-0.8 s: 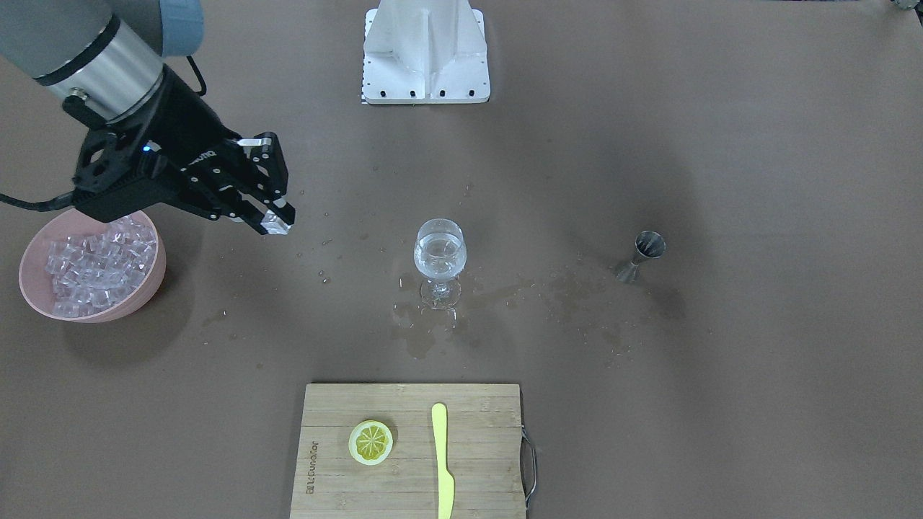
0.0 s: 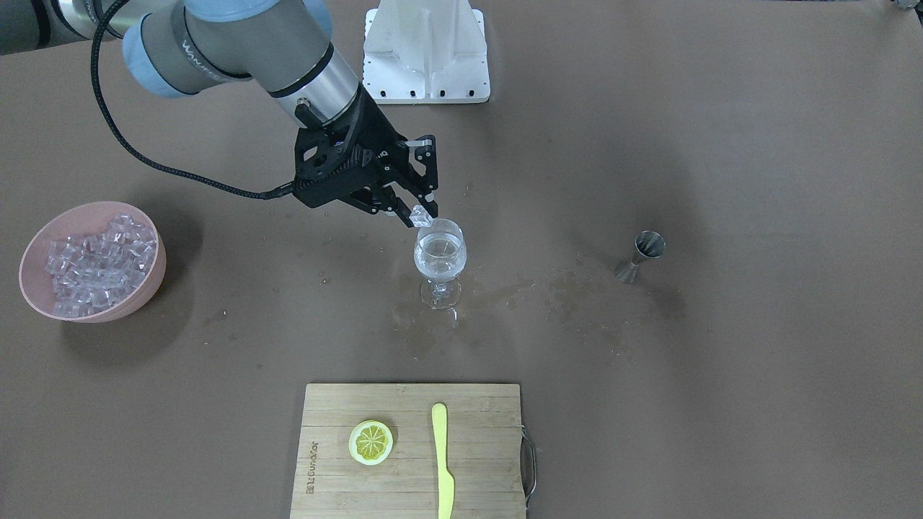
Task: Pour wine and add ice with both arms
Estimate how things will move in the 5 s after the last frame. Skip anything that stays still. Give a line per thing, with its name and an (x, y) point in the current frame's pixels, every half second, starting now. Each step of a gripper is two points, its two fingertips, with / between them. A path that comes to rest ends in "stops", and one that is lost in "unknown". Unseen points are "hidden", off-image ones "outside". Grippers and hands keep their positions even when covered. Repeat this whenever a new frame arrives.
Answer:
clear ice cube: (421, 215) (427, 228) (434, 241) (440, 254) stops
robot's right gripper: (439, 218)/(419, 226) (449, 223)/(429, 230) (457, 218)/(425, 230) (446, 186)/(384, 207) (245, 212)/(179, 229) (11, 266)/outside outside outside outside outside outside

